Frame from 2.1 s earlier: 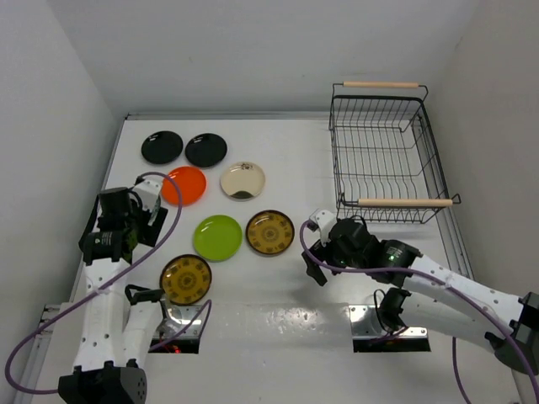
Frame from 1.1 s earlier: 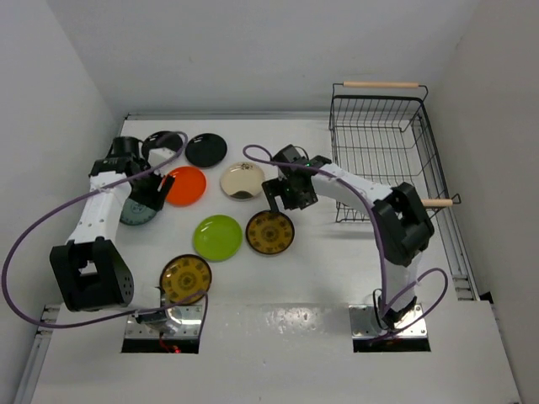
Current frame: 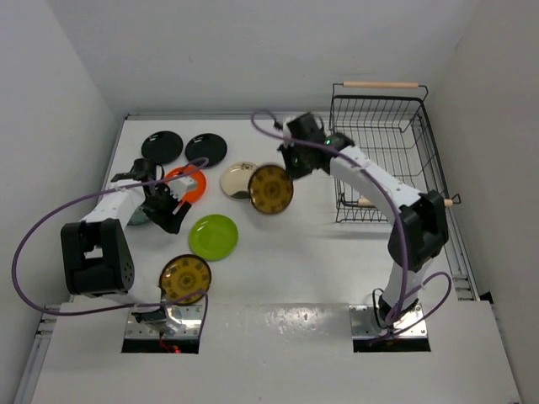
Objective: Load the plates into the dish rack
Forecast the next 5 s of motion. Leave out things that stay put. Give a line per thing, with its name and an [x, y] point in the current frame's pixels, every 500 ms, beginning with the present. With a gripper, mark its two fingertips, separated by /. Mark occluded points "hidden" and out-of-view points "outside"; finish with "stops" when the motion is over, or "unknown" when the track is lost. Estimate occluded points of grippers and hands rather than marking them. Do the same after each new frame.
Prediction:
yellow patterned plate: [270, 189] [354, 117] [401, 152] [416, 178] stops
yellow patterned plate: [185, 279] [185, 279] [185, 279] [185, 279] [185, 279] [185, 279] [185, 279] [178, 275] [192, 250] [207, 228] [238, 193]
robot's left gripper: [164, 219]/[178, 231] [163, 202]/[178, 213] [166, 198]/[180, 208] [166, 199]/[180, 208] [167, 218]/[178, 231] [176, 251]/[181, 267] [171, 255]/[175, 265] [173, 259]/[173, 259] [182, 227]/[182, 227] [199, 202]/[199, 202] [202, 189]/[202, 190]
robot's right gripper: [291, 174]/[291, 174] [412, 91]/[412, 91] [420, 142]/[420, 142] [434, 162]/[434, 162] [428, 170]/[432, 168] [419, 166]/[444, 160] [420, 144]/[450, 139] [414, 142]/[445, 137] [340, 149]/[365, 137] [238, 209]/[252, 196] [232, 202]/[232, 202]

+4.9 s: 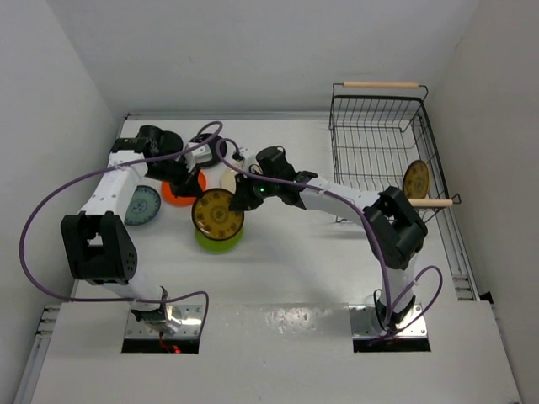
yellow patterned plate: [217, 214] [325, 107] [404, 127] [411, 180] stops
blue patterned plate: [137, 205] [137, 205] [137, 205] [137, 205] [137, 205] [136, 207] [133, 210] [135, 210] [135, 210] [139, 214] [160, 187]
robot's left gripper: [203, 194]/[203, 194] [142, 135]/[169, 146] [99, 189]/[129, 188] [87, 213]/[118, 211] [89, 214]/[119, 212] [95, 222]/[124, 221] [103, 227]/[130, 225] [105, 224]/[132, 220] [107, 224]/[133, 220] [120, 215]/[120, 215] [125, 191]/[125, 191]
robot's right gripper: [232, 206]/[232, 206] [304, 115]/[305, 115] [419, 138]/[420, 138] [422, 167]/[422, 167] [421, 171]/[422, 171] [416, 182]/[417, 181] [404, 185]/[424, 181] [412, 171]/[429, 169] [417, 175]/[431, 173] [417, 159]/[439, 157] [347, 151]/[375, 137]

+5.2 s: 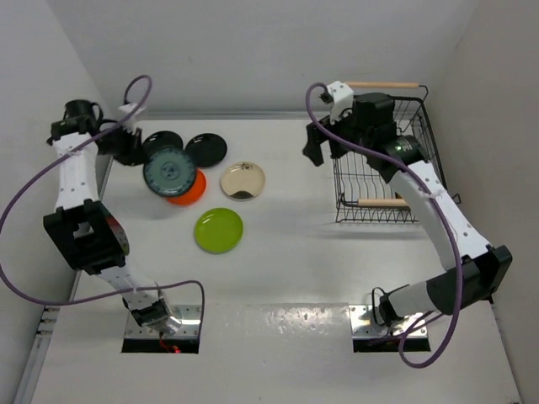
blue patterned plate: [170, 173] [226, 160] [306, 133] [391, 131] [400, 179] [397, 183] [400, 183] stops
green plate: [218, 230] [218, 230] [218, 230] [218, 230] [218, 230] [218, 230] [218, 230] [218, 230] [217, 231] [218, 233] [276, 188]
robot's left gripper: [149, 160]/[149, 160] [206, 144]/[206, 144] [172, 130]/[196, 141] [137, 147]/[166, 150] [138, 150]/[166, 153] [139, 154]/[167, 158] [145, 171]/[171, 176] [143, 172]/[169, 176] [136, 179]/[164, 182] stops
robot's right gripper: [304, 149]/[329, 134] [240, 167]/[249, 161] [284, 137]/[285, 137] [409, 145]/[410, 145] [413, 181]/[414, 181] [407, 190]/[412, 189] [399, 182]/[421, 179] [294, 156]/[308, 150] [234, 232]/[247, 225] [241, 222]/[241, 222] [262, 175]/[262, 175]

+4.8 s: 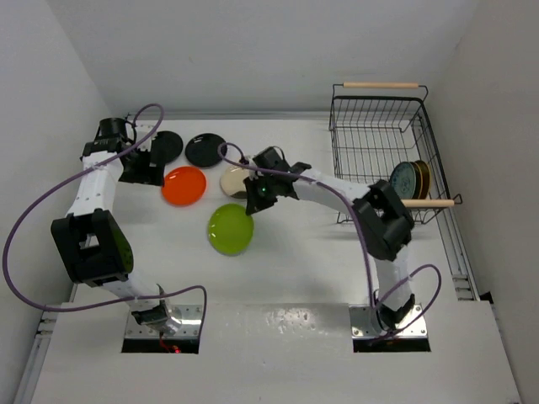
green plate: [231, 229] [345, 125] hidden [391, 183] [392, 183] [393, 183] [394, 183] hidden [394, 183] stops
cream plate with dark patch: [243, 180] [243, 180] [243, 180] [243, 180] [243, 180] [243, 180] [243, 181] [248, 187] [260, 182] [309, 148] [379, 133]
robot's left gripper: [134, 180]/[162, 184] [134, 181]/[162, 184] [134, 180]/[162, 183] [135, 180]/[162, 183] [144, 185]/[170, 189] [193, 175]/[213, 184] [217, 176]/[235, 185] [233, 180]/[233, 180] [255, 156]/[255, 156] [237, 146]/[248, 161] [165, 149]/[190, 157]
robot's right gripper: [250, 210]/[250, 210] [372, 117]/[372, 117] [421, 151]/[421, 151] [412, 174]/[412, 174] [401, 175]/[406, 173] [399, 168]/[416, 164] [387, 155]/[409, 150] [356, 165]/[388, 156] [274, 187]/[295, 175] [282, 176]/[284, 176] [392, 134]/[394, 134]

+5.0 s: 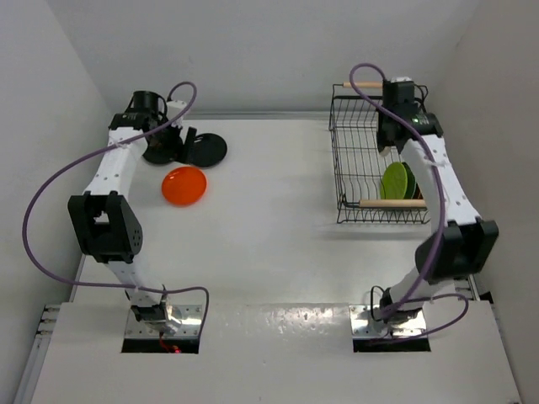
cream plate with dark patch: [384, 136] [384, 171] [385, 184] stops
orange plate: [184, 185] [184, 185] [184, 185] [184, 185] [184, 186] [188, 193] [205, 206] [255, 178] [300, 140] [381, 154] [376, 182]
robot's left gripper: [164, 153]/[189, 161] [144, 179]/[170, 183] [148, 190]/[172, 194] [150, 193]/[174, 197] [156, 196]/[177, 199] [171, 191]/[172, 191] [191, 193]/[191, 193] [224, 173]/[224, 173] [184, 153]/[204, 163] [154, 157]/[180, 161] [146, 160]/[172, 163]
robot's right gripper: [392, 139]/[394, 139] [390, 184]/[392, 183] [388, 195]/[392, 194] [391, 187]/[403, 186] [393, 184]/[406, 182] [387, 167]/[404, 164] [317, 176]/[338, 166] [252, 192]/[260, 188] [300, 152]/[301, 152] [392, 154]/[393, 154] [386, 184]/[387, 184]

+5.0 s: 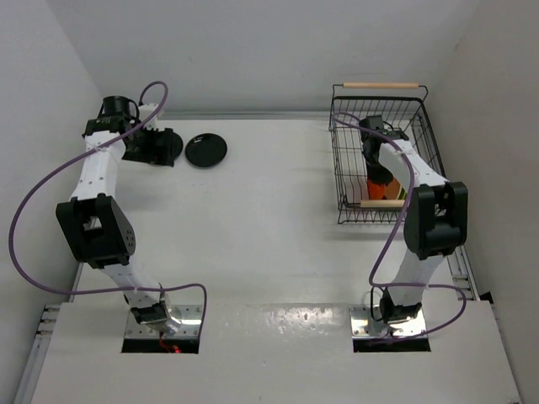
black plate: [162, 147] [162, 147] [162, 147] [162, 147] [162, 147] [172, 144] [171, 160] [218, 184] [223, 177] [321, 122] [358, 167]
black plate: [205, 150] [205, 150] [205, 150] [205, 150] [205, 150] [225, 151] stops
robot's left gripper: [146, 160]/[172, 163] [144, 162]/[170, 165] [142, 162]/[168, 166] [126, 160]/[150, 156] [136, 152]/[155, 144] [154, 144]/[154, 144] [150, 147]/[150, 147] [207, 161]/[207, 161] [209, 152]/[211, 155] [149, 128]/[177, 136] [150, 136]/[178, 143]
robot's right gripper: [386, 184]/[387, 184] [384, 184]/[392, 183] [383, 179]/[408, 175] [374, 149]/[407, 146] [344, 155]/[376, 147] [338, 149]/[370, 138] [295, 165]/[321, 148] [237, 172]/[258, 159] [240, 177]/[240, 177] [348, 124]/[348, 124] [381, 170]/[382, 170]

